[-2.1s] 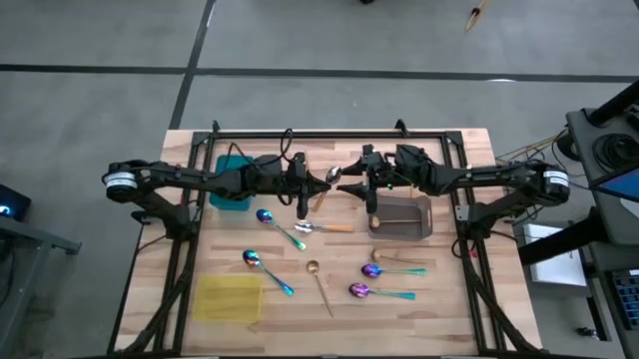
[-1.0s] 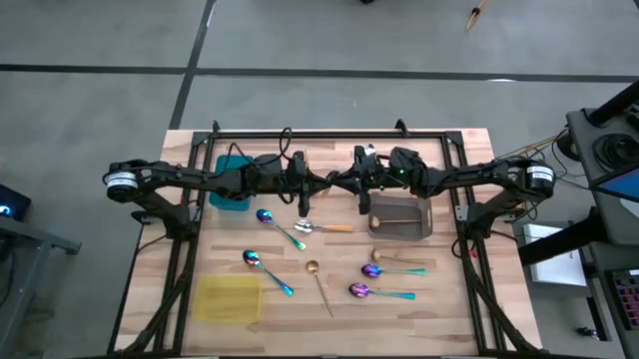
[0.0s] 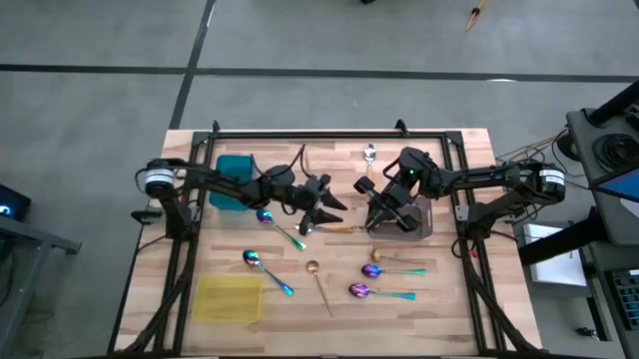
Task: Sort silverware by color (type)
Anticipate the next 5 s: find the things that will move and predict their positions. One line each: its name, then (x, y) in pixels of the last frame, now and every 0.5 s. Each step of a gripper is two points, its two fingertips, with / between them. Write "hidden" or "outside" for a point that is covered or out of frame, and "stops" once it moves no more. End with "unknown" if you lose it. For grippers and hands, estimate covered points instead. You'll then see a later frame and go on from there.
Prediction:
silver spoon with wooden handle: (346, 228) (349, 232) (349, 232) (353, 228) (352, 211) (346, 193) (334, 183) (321, 180) (321, 176) (322, 179) (323, 182)
robot's left gripper: (347, 211)/(344, 221) (359, 237)/(352, 242) (358, 242)/(356, 243) (359, 236)/(358, 237) (361, 218)/(360, 219) (356, 200)/(355, 200) (337, 193)/(337, 194) (323, 191)/(323, 191) (324, 183)/(324, 183) (327, 184)/(327, 184) (329, 187)/(329, 188)
robot's right gripper: (366, 230)/(366, 229) (372, 235)/(372, 235) (372, 235)/(372, 235) (373, 228)/(366, 223) (370, 208)/(361, 200) (359, 187)/(355, 178) (357, 183)/(354, 175) (347, 172)/(346, 162) (341, 162)/(342, 153) (331, 167)/(331, 158) (325, 167)/(325, 159)

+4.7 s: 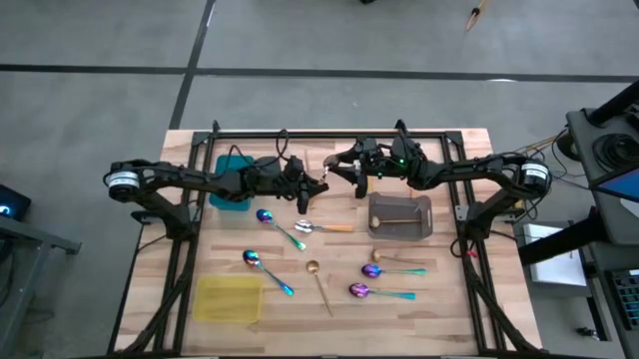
silver spoon with wooden handle: (323, 181) (323, 182) (323, 183) (326, 178) (329, 172) (332, 167) (332, 167) (332, 167) (330, 166) (325, 166) (305, 178)
robot's left gripper: (328, 186)/(328, 186) (329, 187)/(329, 188) (327, 186)/(329, 190) (324, 172)/(328, 178) (330, 158)/(334, 165) (330, 157)/(335, 163) (337, 157)/(342, 163) (337, 160)/(339, 162) (337, 161)/(338, 162) (333, 165)/(333, 165) (310, 181)/(310, 181)
robot's right gripper: (328, 167)/(328, 158) (325, 165)/(325, 162) (326, 164)/(326, 164) (330, 157)/(330, 157) (336, 147)/(336, 146) (337, 145)/(337, 145) (336, 146)/(336, 146) (336, 146)/(336, 146) (337, 146)/(337, 145) (339, 149)/(344, 141) (358, 153)/(363, 144)

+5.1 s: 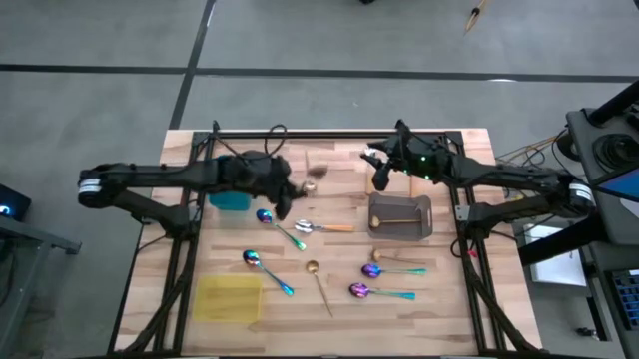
silver spoon with wooden handle: (301, 181) (261, 254) (227, 285) (222, 294) (220, 295) (219, 294) (220, 292) (222, 292) (220, 300) (227, 300) (230, 301)
robot's left gripper: (306, 196)/(306, 197) (251, 269)/(251, 269) (222, 294)/(222, 294) (216, 302)/(216, 303) (215, 302)/(216, 302) (213, 299)/(213, 300) (213, 299)/(214, 300) (211, 299)/(211, 300) (207, 298)/(208, 302) (206, 301)/(207, 307) (249, 290)/(249, 295)

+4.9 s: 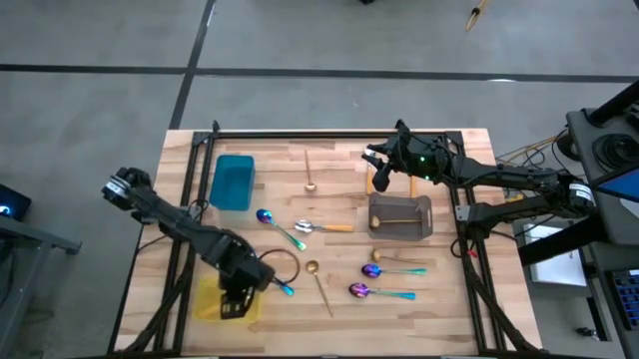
iridescent rainbow spoon: (280, 228) (280, 228) (280, 228) (280, 228) (282, 227) (285, 225) (295, 213) (302, 207) (301, 213) stops
robot's left gripper: (236, 298)/(236, 304) (272, 248)/(271, 253) (281, 220)/(280, 227) (274, 222)/(271, 231) (272, 226)/(270, 230) (276, 223)/(276, 224) (289, 208)/(289, 209) (317, 210)/(316, 210) stops
robot's right gripper: (362, 155)/(366, 148) (363, 157)/(366, 150) (363, 156)/(366, 150) (363, 156)/(366, 149) (363, 156)/(366, 149) (363, 156)/(366, 149) (361, 155)/(365, 148) (336, 182)/(335, 174) (325, 199)/(320, 189) (313, 214)/(303, 206) (310, 216)/(309, 215)

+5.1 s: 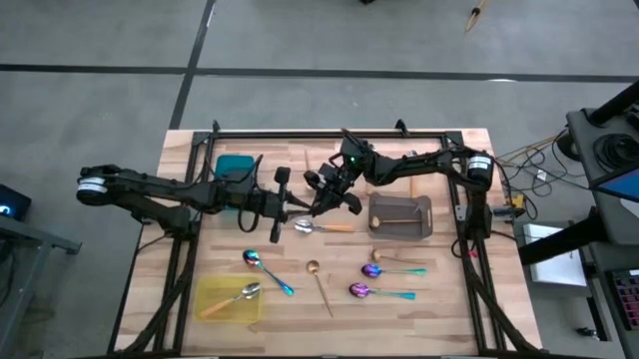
iridescent rainbow spoon: (301, 213) (313, 201) (321, 180) (314, 173) (301, 175) stops
robot's left gripper: (315, 207)/(314, 209) (308, 191)/(308, 204) (295, 187)/(295, 201) (294, 175)/(297, 191) (302, 172)/(305, 186) (303, 174)/(304, 178) (302, 176)/(302, 177) (302, 176)/(303, 178) (300, 174)/(302, 181) (299, 175)/(300, 175) (300, 175)/(300, 175)
robot's right gripper: (311, 214)/(311, 214) (328, 198)/(328, 198) (345, 178)/(345, 177) (341, 172)/(341, 172) (321, 175)/(321, 175) (317, 176)/(317, 176) (315, 175)/(315, 175) (314, 175)/(314, 175) (314, 175)/(314, 175) (314, 175)/(314, 174) (309, 178)/(311, 167)

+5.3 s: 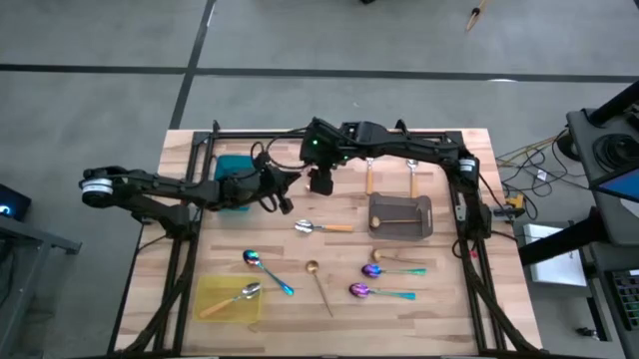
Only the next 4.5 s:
robot's right gripper: (310, 173)/(312, 161) (312, 160)/(313, 148) (325, 160)/(327, 147) (320, 166)/(322, 154) (307, 173)/(307, 160) (302, 166)/(302, 166) (303, 164)/(303, 164) (302, 163)/(302, 163) (301, 163)/(302, 162) (305, 155)/(305, 155)

